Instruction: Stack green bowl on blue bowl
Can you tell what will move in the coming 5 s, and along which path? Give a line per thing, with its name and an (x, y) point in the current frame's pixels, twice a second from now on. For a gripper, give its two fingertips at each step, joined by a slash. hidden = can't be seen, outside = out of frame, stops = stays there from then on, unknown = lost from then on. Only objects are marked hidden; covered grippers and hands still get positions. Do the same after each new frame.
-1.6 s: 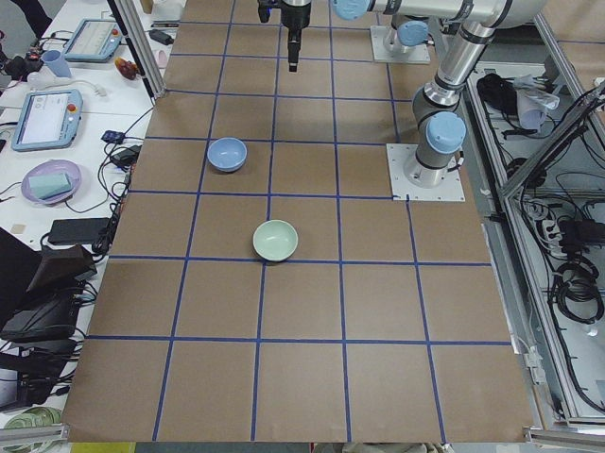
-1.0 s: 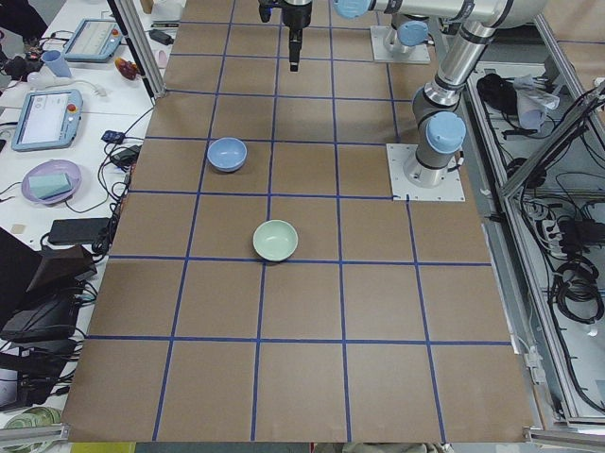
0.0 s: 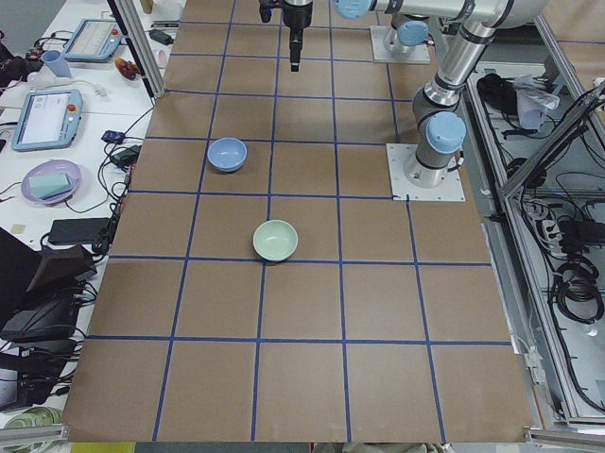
robot's left gripper: (294, 72)/(296, 53) (291, 89)/(291, 69) (292, 141)/(291, 118) (293, 200)/(294, 173) (286, 247)/(288, 220) (281, 269)/(283, 242) (278, 272)/(280, 246) (277, 275)/(279, 249) (277, 275)/(279, 250) (276, 273)/(278, 252) (276, 264)/(277, 262)

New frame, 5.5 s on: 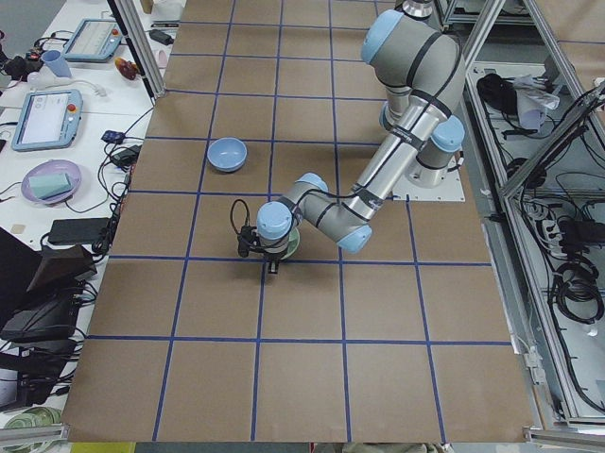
green bowl: (277, 240) (269, 217) (261, 194) (252, 172) (239, 148) (227, 135) (223, 139) (223, 140) (223, 141) (224, 147) (225, 155)
robot's left gripper: (275, 261)/(275, 261) (272, 254)/(272, 254) (263, 230)/(263, 230) (250, 195)/(250, 195) (238, 167)/(238, 167) (226, 157)/(226, 157) (225, 159)/(225, 159) (226, 159)/(226, 159) (225, 161)/(225, 161) (227, 164)/(227, 163) (225, 168)/(225, 154)

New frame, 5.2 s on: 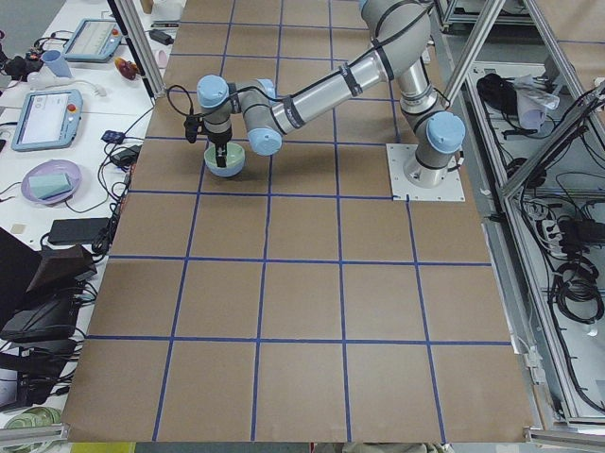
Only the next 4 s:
robot's left gripper: (224, 167)/(224, 146) (225, 159)/(225, 138) (235, 137)/(235, 115) (259, 92)/(258, 72) (278, 75)/(277, 55) (285, 73)/(284, 54) stops

